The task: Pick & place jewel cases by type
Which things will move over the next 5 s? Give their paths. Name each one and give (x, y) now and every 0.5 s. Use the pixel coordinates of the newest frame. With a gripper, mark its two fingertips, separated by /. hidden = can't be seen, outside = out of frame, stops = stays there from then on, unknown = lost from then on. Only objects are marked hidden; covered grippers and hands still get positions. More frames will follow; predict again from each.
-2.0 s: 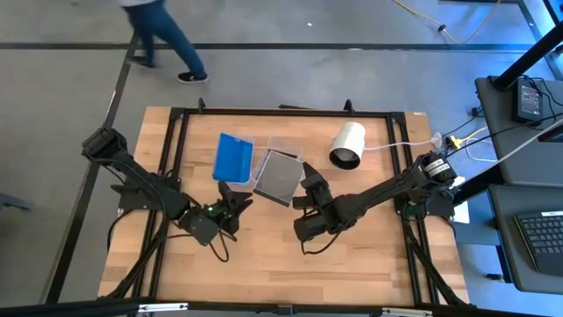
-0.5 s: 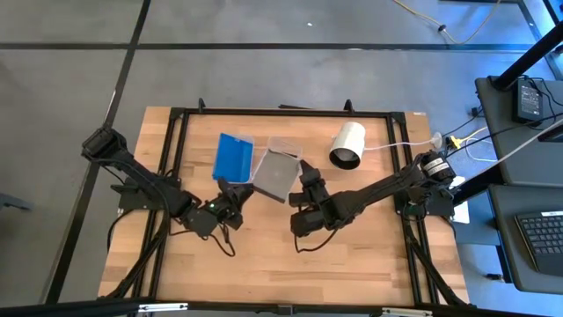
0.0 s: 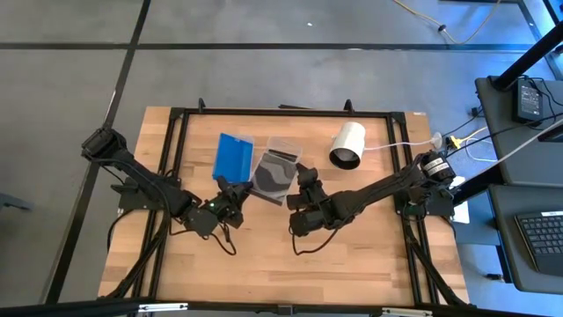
black CD jewel case: (274, 178) (274, 180) (274, 183) (278, 192) (286, 211) (267, 240) (244, 258) (238, 267) stops
robot's left gripper: (253, 183)/(254, 187) (253, 187)/(253, 188) (253, 188)/(253, 189) (255, 191)/(255, 192) (266, 204)/(266, 206) (256, 220)/(255, 222) (236, 234)/(235, 236) (229, 244)/(229, 246) (232, 244)/(231, 247) stops
robot's right gripper: (298, 166)/(297, 164) (297, 167)/(296, 166) (297, 172)/(295, 165) (310, 185)/(314, 175) (332, 200)/(339, 187) (311, 225)/(315, 210) (297, 243)/(296, 227) (267, 229)/(266, 212) (250, 240)/(249, 224) (259, 256)/(258, 241) (262, 260)/(261, 250)

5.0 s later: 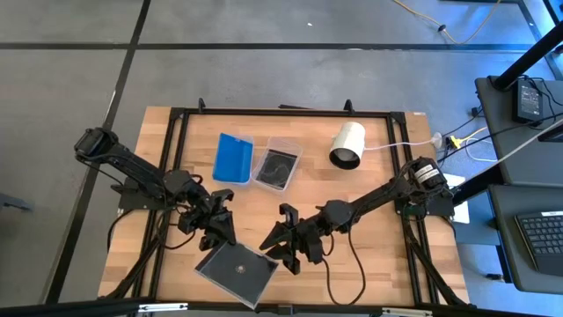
black CD jewel case: (238, 271) (243, 269) (243, 269) (240, 264) (237, 255) (235, 248) (247, 226) (263, 191) (270, 169) (277, 155) (284, 159)
robot's left gripper: (234, 243)/(234, 245) (238, 241)/(238, 243) (238, 241)/(238, 243) (238, 241)/(237, 244) (241, 237)/(239, 244) (256, 222)/(252, 238) (253, 211)/(249, 227) (236, 205)/(230, 220) (230, 203)/(225, 217) stops
robot's right gripper: (262, 260)/(261, 250) (263, 262)/(262, 252) (264, 263)/(263, 257) (262, 259)/(262, 255) (258, 251)/(258, 247) (256, 244)/(256, 240) (260, 243)/(261, 241) (274, 206)/(276, 204) (276, 174)/(275, 173) (284, 163)/(283, 162) (292, 167)/(291, 165)

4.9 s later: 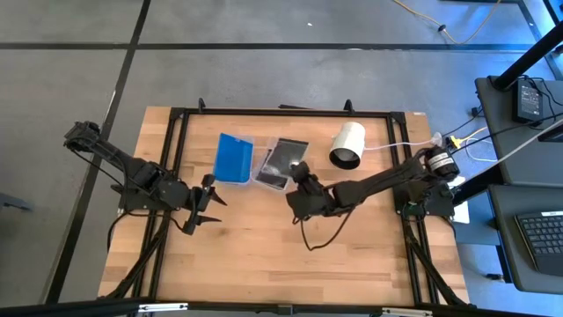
black CD jewel case: (284, 158) (281, 162) (279, 164) stops
robot's left gripper: (227, 206)/(222, 220) (227, 206)/(222, 220) (227, 206)/(221, 220) (227, 206)/(222, 220) (227, 206)/(222, 220) (236, 204)/(230, 219) (225, 183)/(220, 197) (217, 171)/(214, 185) (220, 167)/(218, 182) stops
robot's right gripper: (293, 168)/(292, 166) (291, 169)/(290, 167) (291, 170)/(290, 168) (289, 177)/(287, 174) (289, 185)/(284, 174) (318, 213)/(316, 198) (337, 207)/(335, 192) (348, 193)/(347, 179) (357, 193)/(355, 178) (359, 200)/(355, 184) (358, 202)/(353, 187)

